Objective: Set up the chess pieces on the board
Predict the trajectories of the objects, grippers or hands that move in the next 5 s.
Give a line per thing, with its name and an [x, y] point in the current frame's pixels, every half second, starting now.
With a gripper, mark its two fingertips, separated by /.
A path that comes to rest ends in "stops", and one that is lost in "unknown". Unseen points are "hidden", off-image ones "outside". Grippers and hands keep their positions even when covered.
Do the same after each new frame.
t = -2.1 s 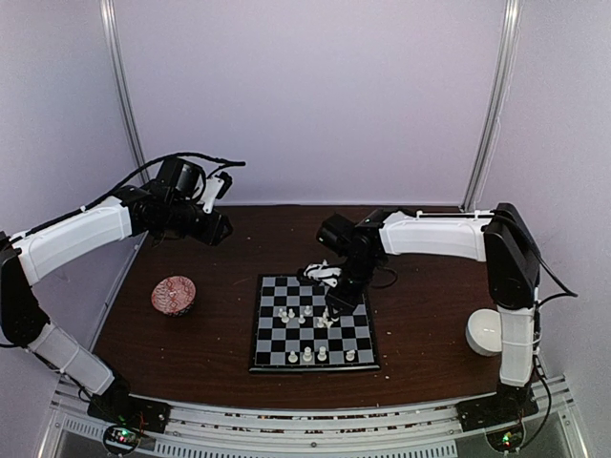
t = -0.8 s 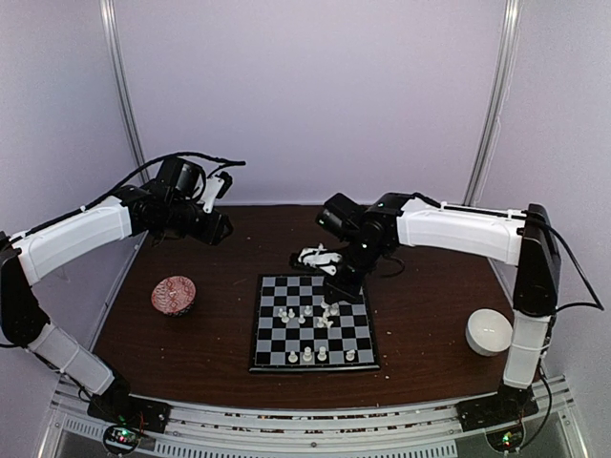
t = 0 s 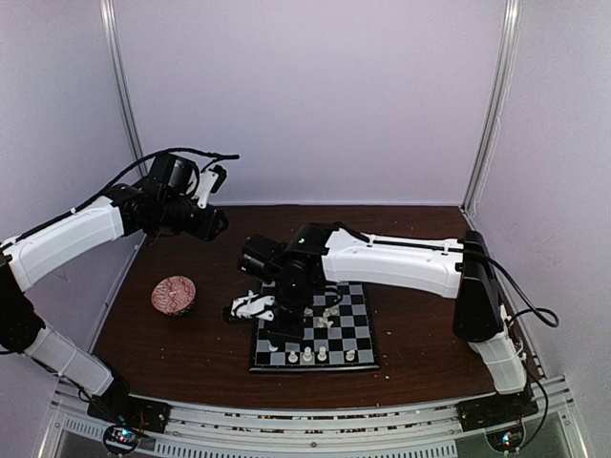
white knight: [273, 344] [276, 353] stops
white rook: [335, 307] [335, 307] [335, 307] [335, 307] [335, 307] [335, 307] [335, 307] [335, 307] [335, 307] [348, 317] [372, 334]
robot's right gripper: [276, 343]/[276, 341] [279, 352]/[279, 350] [281, 354]/[281, 352] [280, 354]/[281, 352] [280, 355]/[280, 352] [282, 336]/[284, 324] [343, 287]/[346, 280] [336, 310]/[339, 302] [335, 308]/[337, 304] [349, 312]/[351, 309] [374, 332]/[374, 329]

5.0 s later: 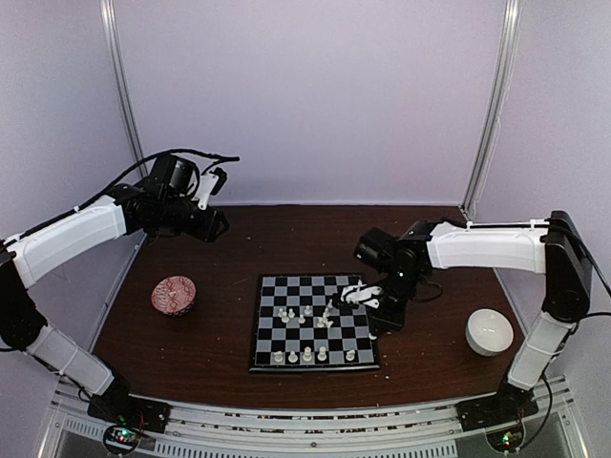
white rook: [372, 333] [365, 353] stops
white rook: [284, 318] [284, 318] [284, 318] [284, 318] [284, 318] [284, 318] [284, 318] [284, 318] [284, 318] [280, 311] [266, 332]
robot's left gripper: [214, 222]/[227, 227] [214, 222]/[227, 228] [214, 222]/[227, 228] [229, 233]/[241, 238] [284, 291]/[291, 300] [281, 309]/[285, 315] [283, 307]/[287, 313] [284, 309]/[289, 316] [284, 313]/[288, 319] [286, 313]/[288, 316] [264, 326]/[266, 328]
robot's right gripper: [374, 334]/[374, 331] [367, 352]/[366, 349] [366, 356]/[366, 349] [374, 331]/[376, 318] [398, 303]/[402, 294] [394, 303]/[398, 295] [394, 308]/[397, 300] stops

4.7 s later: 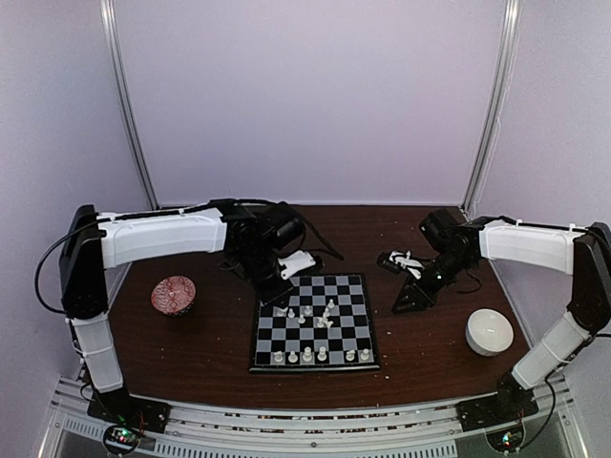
white rook: [277, 306] [261, 345] [260, 350] [261, 355] stops
white bishop: [327, 323] [327, 323] [327, 323] [327, 323] [327, 323] [327, 323] [327, 323] [327, 323] [327, 323] [328, 323] [341, 319]
robot's left gripper: [283, 304]/[285, 306] [260, 341]/[262, 344] [260, 347]/[261, 350] [261, 351]/[263, 354] [263, 353]/[264, 356] [260, 345]/[265, 355] [265, 271]/[277, 280] [263, 252]/[279, 256] [260, 251]/[276, 255] [260, 251]/[276, 255] [268, 252]/[285, 256]
robot's right gripper: [394, 311]/[397, 304] [394, 311]/[397, 304] [394, 312]/[397, 305] [394, 312]/[397, 305] [393, 311]/[397, 304] [389, 312]/[393, 304] [347, 312]/[352, 300] [329, 327]/[337, 313] [324, 329]/[332, 316] [328, 329]/[333, 321] [339, 323]/[342, 317]

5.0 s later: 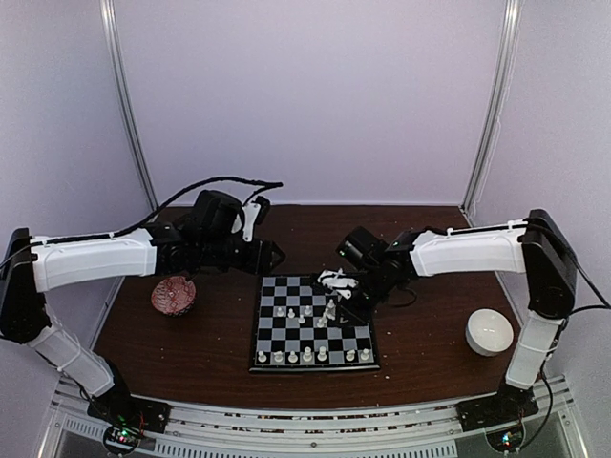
white bishop: [342, 320] [334, 303] [330, 292] [330, 290] [331, 291] [333, 287] [330, 322] [334, 342] [336, 349] [338, 355] [339, 357]
robot's left gripper: [265, 253]/[283, 257] [309, 274]/[319, 274] [322, 280]/[328, 276] [327, 290]/[331, 287] [329, 291]/[330, 290] [326, 278]/[327, 279] [331, 319]/[332, 321] [335, 339]/[336, 342] [336, 352]/[336, 355] [339, 354]/[339, 357] [338, 348]/[338, 360]
robot's right gripper: [338, 324]/[341, 319] [337, 302]/[340, 297] [336, 302]/[338, 298] [333, 295]/[335, 291] [332, 298]/[335, 293] [384, 282]/[389, 271] [398, 281]/[406, 273] [397, 285]/[405, 277] [397, 287]/[404, 280] stops

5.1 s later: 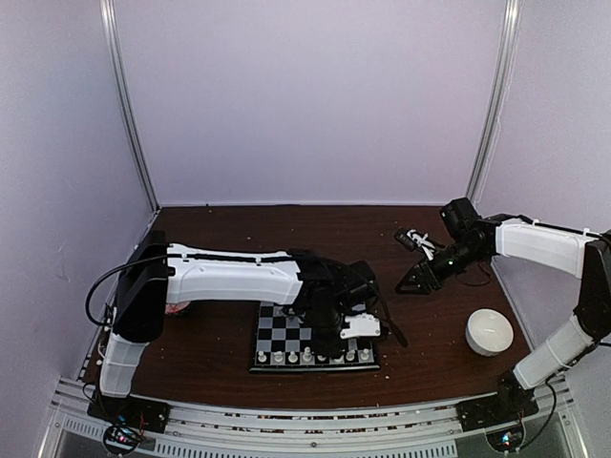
white pawn: hidden hidden [330, 304] [330, 304] [330, 304] [330, 304] [347, 307] [369, 323] [365, 333] [363, 340] [363, 341]
robot's left gripper: [336, 346]/[337, 358] [308, 249]/[315, 262] [260, 254]/[271, 260] [226, 222]/[239, 226] [217, 218]/[230, 221] [219, 218]/[231, 221] stops
robot's right gripper: [397, 290]/[404, 283] [394, 286]/[406, 268] [353, 274]/[359, 261] [330, 297]/[334, 287] [332, 304]/[335, 296] [331, 304]/[333, 299] [342, 304]/[343, 302] [371, 323]/[371, 320] [364, 333]/[364, 330] [364, 341]/[364, 338] [363, 344]/[363, 340]

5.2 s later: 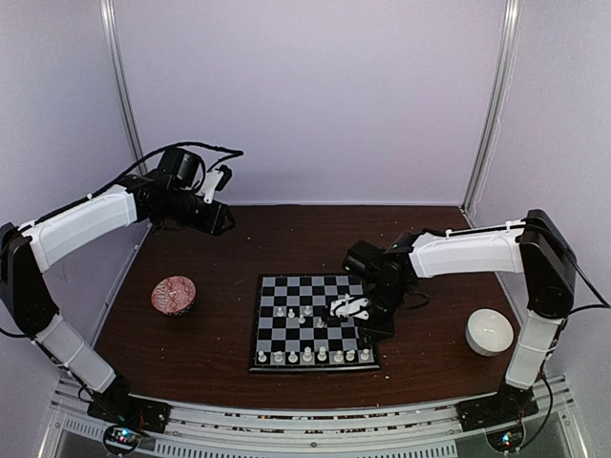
white pawn: hidden [327, 312] [327, 312] [327, 312] [327, 312] [342, 313] [355, 318] [351, 333] [349, 342] stops
robot's right gripper: [364, 346]/[364, 338] [350, 319]/[351, 309] [323, 312]/[325, 304] [324, 312]/[327, 305] [327, 313]/[328, 310] [351, 300]/[352, 298] [350, 326]/[351, 323] [347, 336]/[347, 334] [347, 344]/[347, 342] [348, 345]/[348, 339] [333, 314]/[334, 306]

